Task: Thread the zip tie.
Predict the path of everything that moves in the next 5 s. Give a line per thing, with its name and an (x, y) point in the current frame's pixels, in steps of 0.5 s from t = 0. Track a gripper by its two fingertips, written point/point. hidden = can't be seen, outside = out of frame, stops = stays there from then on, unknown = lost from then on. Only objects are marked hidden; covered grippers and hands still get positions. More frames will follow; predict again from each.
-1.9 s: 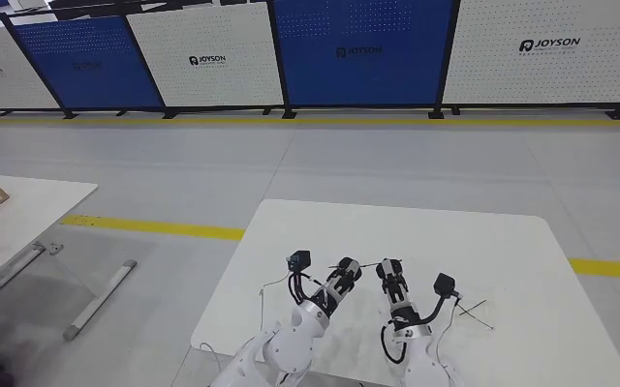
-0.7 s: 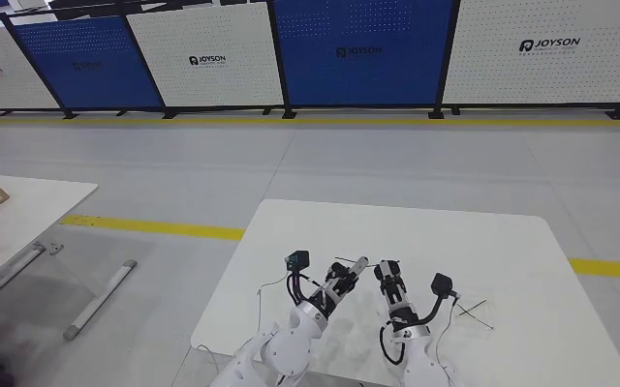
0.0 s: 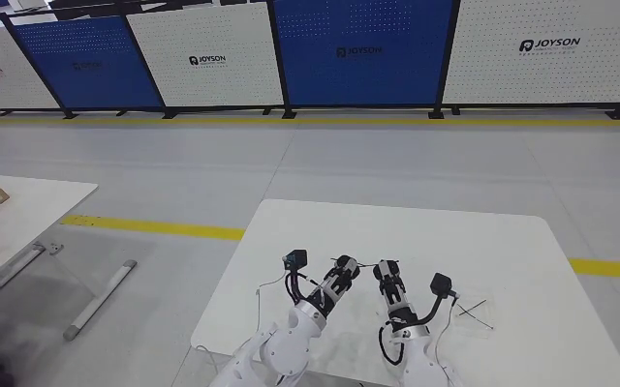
black zip tie: (364, 265) (364, 265) (363, 262) (357, 255) (359, 255) (361, 256) (363, 257) (365, 258) stops
robot's left gripper: (356, 257)/(356, 257) (358, 257)/(358, 257) (354, 256)/(354, 256) (348, 248)/(348, 248) (343, 243)/(343, 243) (348, 248)/(348, 247) (355, 253)/(355, 253) (356, 252)/(357, 252) (358, 255)/(358, 254) stops
robot's right gripper: (381, 260)/(381, 260) (379, 260)/(379, 260) (377, 257)/(383, 266) (383, 263)/(394, 279) (375, 262)/(402, 275) (366, 266)/(403, 275) (359, 273)/(399, 271) (360, 269)/(402, 269) (361, 266)/(384, 264) (359, 266)/(380, 264) (361, 264)/(374, 263)

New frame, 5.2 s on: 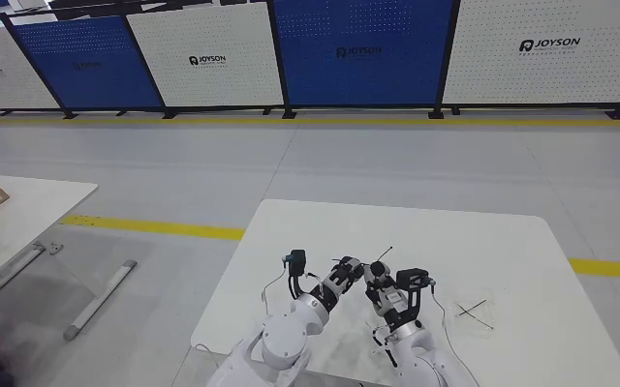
black zip tie: (366, 261) (366, 262) (368, 263) (370, 265) (370, 266) (367, 267) (365, 267) (359, 265) (345, 258) (338, 255) (333, 253)
robot's left gripper: (359, 257)/(359, 257) (359, 257)/(359, 257) (360, 258)/(360, 258) (363, 259)/(363, 259) (367, 262)/(367, 261) (368, 259)/(368, 259) (368, 261)/(368, 260) (370, 263)/(370, 263) (347, 249)/(347, 248) (342, 249)/(342, 249) (333, 245)/(333, 245)
robot's right gripper: (363, 264)/(372, 263) (360, 266)/(371, 264) (361, 265)/(368, 264) (365, 265)/(365, 265) (364, 266)/(364, 266) (364, 267)/(364, 267) (365, 268)/(365, 267) (365, 267)/(365, 267) (383, 262)/(411, 263) (423, 267)/(449, 271) (461, 263)/(479, 274)

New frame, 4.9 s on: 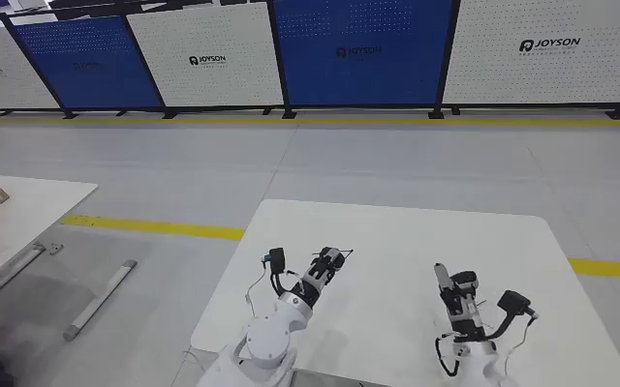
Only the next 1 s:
black zip tie: (335, 253) (323, 249) (323, 249)
robot's left gripper: (338, 247)/(338, 246) (323, 242)/(323, 242) (323, 242)/(323, 242)
robot's right gripper: (437, 265)/(462, 272) (527, 270)/(526, 289) (526, 270)/(526, 289)

